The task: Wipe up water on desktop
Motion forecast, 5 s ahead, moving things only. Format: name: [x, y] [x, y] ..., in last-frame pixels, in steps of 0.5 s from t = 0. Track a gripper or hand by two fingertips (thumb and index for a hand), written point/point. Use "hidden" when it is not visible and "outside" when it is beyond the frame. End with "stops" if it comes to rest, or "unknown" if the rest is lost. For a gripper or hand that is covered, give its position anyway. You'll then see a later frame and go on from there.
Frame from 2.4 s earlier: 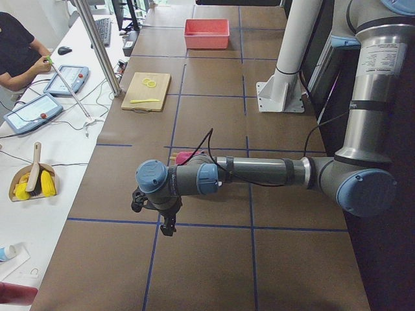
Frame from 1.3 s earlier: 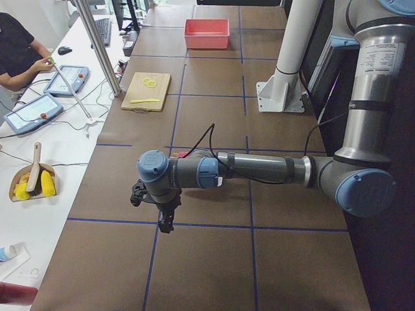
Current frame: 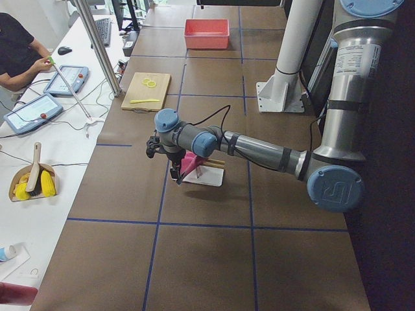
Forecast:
pink cloth: [190, 163] [190, 163] [190, 163] [189, 160] [186, 148] [187, 125] [191, 100] [193, 79] [191, 71] [194, 73] [198, 72]
hand on the left: [49, 59]/[52, 64] [49, 59]/[52, 64] [49, 59]/[52, 64] [49, 59]/[52, 64] [49, 59]/[52, 64] [47, 59]/[50, 64] [44, 59]/[48, 64] [40, 64]/[44, 67] [35, 75]/[38, 79] stops
robot's left gripper: [179, 181]/[183, 162] [181, 168]/[185, 151] [184, 163]/[185, 156] [185, 158]/[185, 158] [183, 142]/[183, 141] [180, 105]/[180, 104] [191, 82]/[190, 81] [189, 68]/[189, 67] [189, 62]/[188, 62] [192, 63]/[191, 63] [198, 63]/[198, 63]
robot's right gripper: [204, 9]/[202, 4] [204, 10]/[202, 4] [204, 10]/[203, 5] [204, 11]/[203, 5] [204, 11]/[202, 6] [201, 14]/[198, 11] [195, 21]/[193, 18] [200, 31]/[197, 29] [206, 47]/[202, 45] [212, 56]/[206, 53] [216, 63]/[208, 57]

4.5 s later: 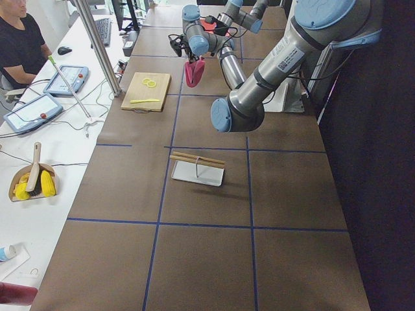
pink cloth: [194, 73] [198, 72] [205, 70] [208, 70] [209, 70] [210, 68] [213, 65] [215, 62] [217, 58] hidden hidden
hand on the left: [36, 76]/[40, 80] [36, 76]/[40, 80] [34, 79]/[37, 82] [34, 79]/[37, 83] [34, 79]/[37, 82] [36, 75]/[38, 78] [38, 70]/[40, 74] [40, 65]/[42, 69] [39, 61]/[40, 68] [41, 59]/[42, 66] [42, 57]/[43, 64]
hand on the right: [47, 54]/[49, 58] [47, 53]/[49, 58] [40, 65]/[42, 70] [38, 60]/[41, 64] [39, 49]/[42, 51] [39, 50]/[42, 53] [38, 54]/[42, 59] [38, 58]/[42, 64] [34, 50]/[39, 54] stops
robot's left gripper: [191, 63]/[191, 63] [198, 63]/[197, 63] [203, 61]/[203, 60] [205, 59]/[205, 59] [206, 59]/[206, 59] [208, 61]/[205, 56] [203, 62]/[198, 52] [191, 73]/[187, 62] [182, 82]/[178, 70] [169, 92]/[166, 80] [164, 109]/[163, 96]
robot's right gripper: [212, 55]/[205, 52] [216, 63]/[208, 57] [217, 66]/[209, 59] [217, 67]/[210, 61] [214, 67]/[212, 64] [213, 66]/[212, 65] [213, 62]/[213, 61] [214, 56]/[214, 55] [216, 53]/[216, 53] [214, 66]/[214, 66] [212, 68]/[212, 68]

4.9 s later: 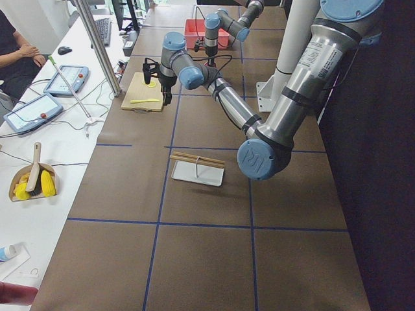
pink cloth: hidden hidden [209, 64] [211, 76] [205, 54] [200, 30] [200, 25] [203, 27] [206, 30] stops
hand on the left: [42, 58]/[43, 65] [42, 57]/[43, 63] [42, 56]/[44, 61] [44, 55]/[47, 60] [43, 53]/[47, 57] [42, 51]/[47, 54] [42, 50]/[47, 54] [42, 51]/[46, 55] [41, 51]/[45, 55] [40, 51]/[44, 54] [39, 50]/[44, 53]
hand on the right: [35, 49]/[40, 53] [35, 47]/[40, 52] [37, 48]/[42, 53] [42, 53]/[47, 57] [40, 50]/[47, 55] [37, 46]/[46, 53] [37, 46]/[45, 53] stops
robot's left gripper: [165, 105]/[163, 93] [159, 123]/[159, 110] [159, 144]/[162, 131] [160, 167]/[165, 153] [166, 182]/[172, 166] [176, 193]/[182, 176] [177, 190]/[183, 171] [179, 192]/[185, 172] [180, 196]/[186, 176] [180, 212]/[186, 189] [188, 220]/[192, 195]
robot's right gripper: [212, 71]/[213, 71] [212, 55]/[212, 55] [212, 64]/[212, 64] [213, 71]/[213, 71] [210, 54]/[210, 53] [201, 25]/[201, 25] [206, 10]/[206, 9] [207, 14]/[207, 13] [208, 16]/[207, 11] [208, 9]/[207, 3] [213, 9]/[211, 4]

